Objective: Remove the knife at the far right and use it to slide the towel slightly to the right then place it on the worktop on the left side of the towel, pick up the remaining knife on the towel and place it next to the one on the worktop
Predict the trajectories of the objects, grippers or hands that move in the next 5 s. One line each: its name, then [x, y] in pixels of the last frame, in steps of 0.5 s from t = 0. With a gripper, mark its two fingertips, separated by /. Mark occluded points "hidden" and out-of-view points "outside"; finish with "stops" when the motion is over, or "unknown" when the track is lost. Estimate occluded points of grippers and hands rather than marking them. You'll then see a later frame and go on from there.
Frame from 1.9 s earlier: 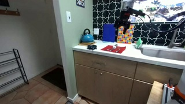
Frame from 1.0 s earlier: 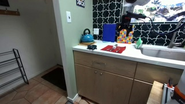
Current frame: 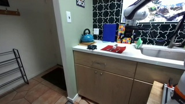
silver table knife: [119, 50] [119, 50] [119, 50] [119, 50] [119, 50] [119, 50] [119, 50] [119, 47] [117, 41] [114, 39] [110, 41]
gripper: [130, 44]/[122, 43] [129, 47]/[121, 46] [126, 49]/[118, 47] [123, 50]/[117, 49] [121, 50]/[117, 49] [120, 51]/[117, 50] [120, 51]/[118, 51] [120, 49]/[119, 49] [117, 41]/[116, 40] [114, 39]/[112, 38] [111, 41]/[110, 41]

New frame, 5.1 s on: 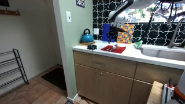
silver table knife: [110, 42] [103, 46] [101, 47] [101, 48] [101, 48] [102, 48] [104, 48] [107, 49] [110, 49] [107, 49] [104, 49]
silver table knife: [113, 49] [113, 49] [113, 49] [113, 49] [113, 49] [113, 49] [113, 49] [115, 49] [117, 50] stops
red towel: [114, 49] [114, 49] [114, 49] [114, 49] [114, 49] [114, 49] [114, 49] [116, 49] stops
gripper: [110, 42]/[109, 42] [104, 46]/[103, 46] [102, 48]/[101, 47] [101, 48]/[100, 48] [101, 48]/[100, 48] [103, 48]/[102, 48] [105, 49]/[104, 48] [109, 49]/[108, 49] [112, 49]/[110, 49] [108, 49]/[107, 49] [104, 48]/[103, 48]

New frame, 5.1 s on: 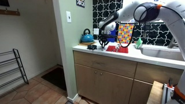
gripper: [104, 48]/[103, 48] [103, 49]/[102, 49] [104, 48]/[102, 48] [104, 48]/[103, 48] [104, 48]/[102, 49] [106, 47]/[101, 47] [112, 41]/[106, 41] [121, 39]/[113, 39] [124, 43]/[116, 43] [123, 45]/[116, 44] [122, 49]/[116, 49]

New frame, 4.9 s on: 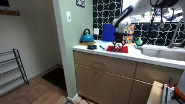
silver table knife: [117, 50] [118, 49] [118, 49] [118, 49] [119, 49] [119, 48] [118, 45] [113, 44] [108, 44] [105, 45] [102, 46]
gripper: [122, 48]/[115, 48] [120, 50]/[118, 50] [120, 50]/[118, 50] [121, 50]/[117, 50] [120, 51]/[118, 51] [120, 49]/[119, 49] [119, 46]/[118, 46] [114, 45]/[112, 45] [109, 44]/[107, 44] [105, 45]/[104, 45] [103, 46]/[101, 46]

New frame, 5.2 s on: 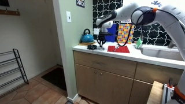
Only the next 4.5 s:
gripper: [102, 47]/[101, 47] [101, 48]/[100, 48] [101, 49]/[99, 49] [101, 49]/[100, 49] [101, 49]/[100, 49] [101, 49]/[100, 49] [102, 49]/[100, 49] [102, 48]/[98, 48] [104, 45]/[99, 45] [108, 37]/[101, 38]

